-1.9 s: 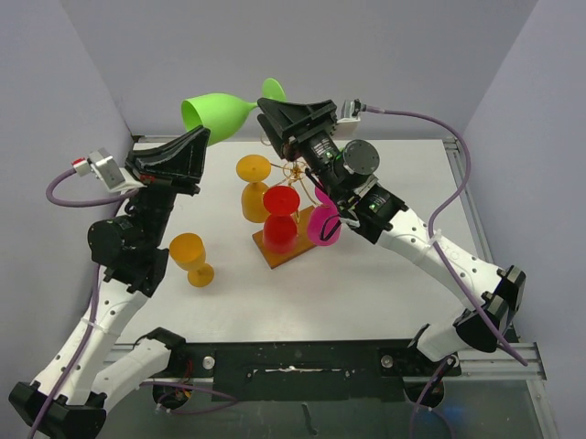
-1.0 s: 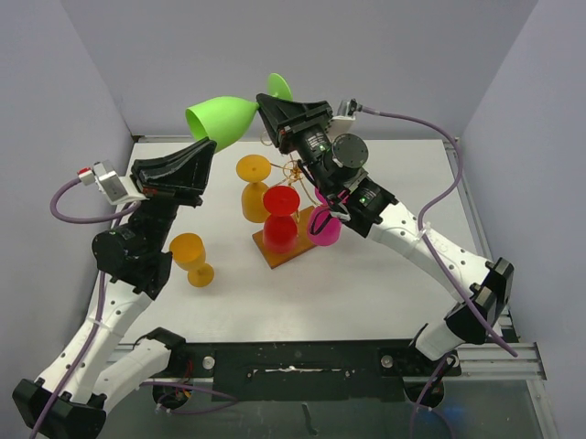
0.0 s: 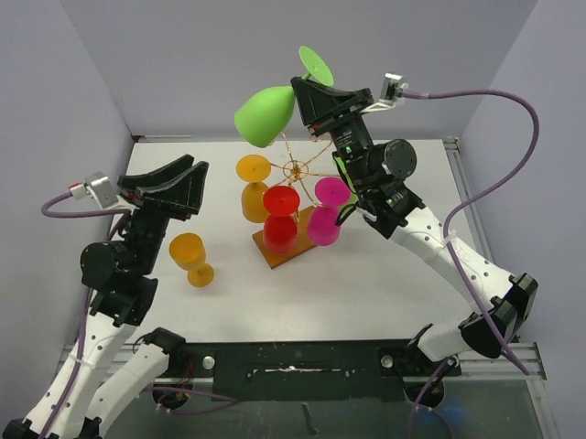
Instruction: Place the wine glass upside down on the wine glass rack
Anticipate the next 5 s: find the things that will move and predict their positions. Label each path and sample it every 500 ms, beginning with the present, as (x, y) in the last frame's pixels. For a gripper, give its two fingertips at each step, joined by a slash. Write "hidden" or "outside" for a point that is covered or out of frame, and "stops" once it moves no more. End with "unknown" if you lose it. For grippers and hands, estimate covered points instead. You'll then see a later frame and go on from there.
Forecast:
green plastic wine glass: (273, 108) (259, 117) (246, 125) (239, 127) (217, 114) (207, 115) (219, 135) (231, 154) (246, 162) (260, 163) (268, 159)
robot's left gripper: (192, 155)/(203, 159) (202, 126)/(210, 131) (228, 121)/(233, 122) (224, 120)/(224, 120) (210, 110)/(210, 110) (204, 108)/(204, 108) (201, 132)/(201, 132) (224, 135)/(224, 135) (235, 137)/(235, 137) (249, 138)/(249, 138) (259, 136)/(259, 136)
robot's right gripper: (295, 79)/(296, 79) (268, 93)/(271, 90) (242, 115)/(244, 112) (233, 123)/(235, 120) (226, 149)/(246, 115) (289, 152)/(320, 123) (330, 180)/(361, 160) (335, 200)/(364, 181) (331, 204)/(357, 187) (327, 208)/(352, 193) (326, 210)/(350, 196)

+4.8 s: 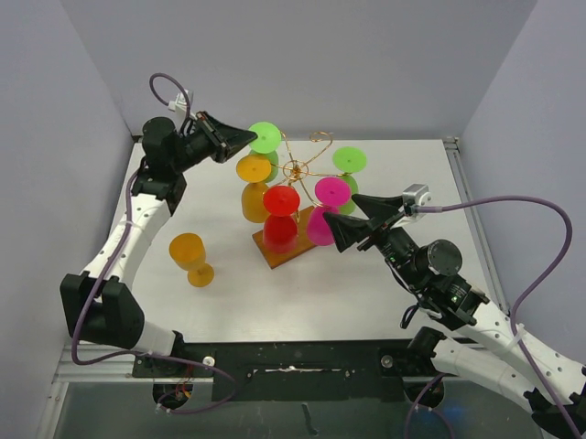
robot's left gripper: (255, 134)/(255, 134) (265, 133)/(265, 133) (266, 121)/(266, 121) (261, 121)/(261, 121) (257, 126)/(257, 126) (257, 132)/(257, 132) (252, 138)/(253, 136) (207, 144)/(213, 139) (179, 225)/(191, 220) (166, 247)/(177, 242) (165, 250)/(175, 245)
robot's right gripper: (326, 210)/(351, 195) (326, 211)/(351, 197) (327, 211)/(352, 196) (328, 210)/(352, 196) (328, 210)/(352, 196) (328, 210)/(352, 197) (328, 210)/(352, 196) (329, 209)/(354, 196) (331, 203)/(358, 194) (335, 200)/(361, 194) (338, 203)/(364, 197)

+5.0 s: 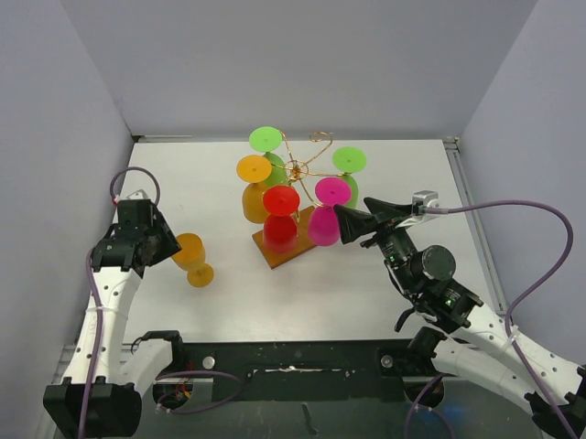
orange plastic wine glass: (190, 257) (196, 243) (181, 199) (170, 144) (203, 102) (272, 101) (296, 106) (300, 111) (300, 118) (303, 124) (319, 129)
robot's left gripper: (167, 251)/(176, 247) (176, 245)/(176, 245) (160, 209)/(160, 209) (143, 156)/(143, 156) (155, 99)/(155, 99) (239, 99)/(239, 99) (270, 105)/(270, 105) (269, 109)/(269, 109) (269, 116)/(269, 116) (273, 122)/(273, 122) (264, 125)/(270, 130)
robot's right gripper: (338, 203)/(364, 197) (340, 203)/(365, 198) (338, 203)/(363, 197) (324, 192)/(350, 183) (299, 160)/(321, 150) (301, 130)/(314, 129) (328, 110)/(330, 114) (342, 101)/(340, 104) (336, 98)/(333, 100) (332, 95)/(330, 96) (341, 96)/(342, 95)

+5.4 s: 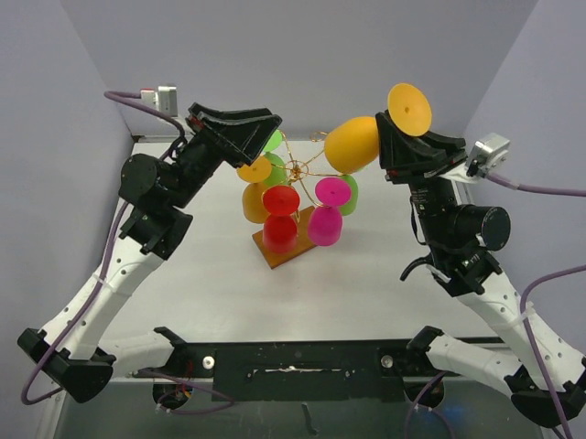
orange plastic wine glass: (367, 136) (394, 153) (387, 160) (384, 158) (382, 153) (363, 131) (350, 118) (341, 120) (340, 109) (335, 108) (335, 106)
robot's left gripper: (270, 110)/(278, 115) (338, 128)/(343, 131) (351, 137)/(354, 137) (360, 146)/(360, 146) (361, 147)/(361, 147) (348, 131)/(348, 131) (331, 123)/(331, 123) (324, 128)/(324, 128) (313, 125)/(313, 126) (257, 118)/(264, 119) (178, 169)/(196, 163)
robot's right gripper: (382, 110)/(386, 109) (390, 133)/(394, 131) (374, 147)/(377, 144) (369, 149)/(373, 146) (363, 162)/(389, 142) (373, 180)/(412, 151) (358, 147)/(383, 131) (338, 131)/(349, 125) (333, 127)/(333, 127) (344, 95)/(344, 95) (346, 84)/(346, 84)

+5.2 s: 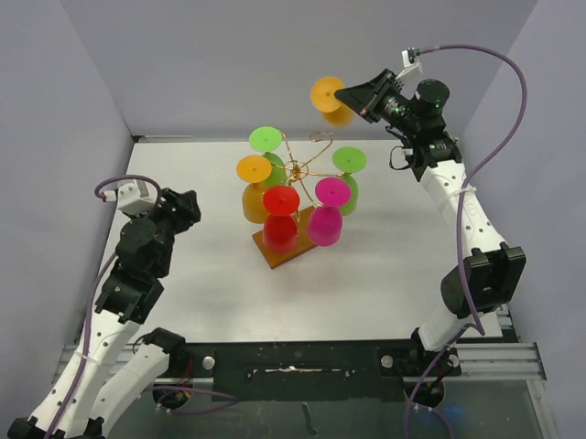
orange plastic wine glass: (335, 105) (317, 126) (312, 131) (311, 139) (309, 147) (312, 151) (318, 154) (326, 152) (334, 150) (327, 155) (320, 161)
robot's left gripper: (173, 198)/(191, 191) (183, 222)/(201, 216) stops
robot's right gripper: (336, 93)/(336, 93) (316, 113)/(316, 113) (312, 118)/(312, 118) (310, 122)/(310, 122) (308, 128)/(308, 128) (309, 135)/(309, 135) (316, 135)/(316, 135) (324, 134)/(324, 134) (333, 129)/(333, 129) (327, 126)/(328, 126) (326, 127)/(333, 131)

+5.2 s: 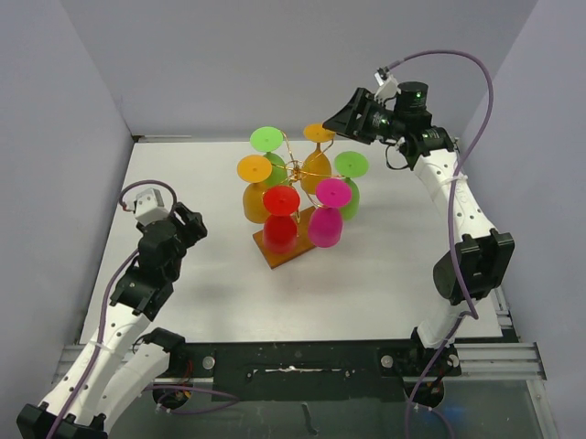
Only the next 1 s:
robot's right gripper: (325, 125)/(336, 130) (367, 133)/(383, 141) (403, 202)/(428, 212)

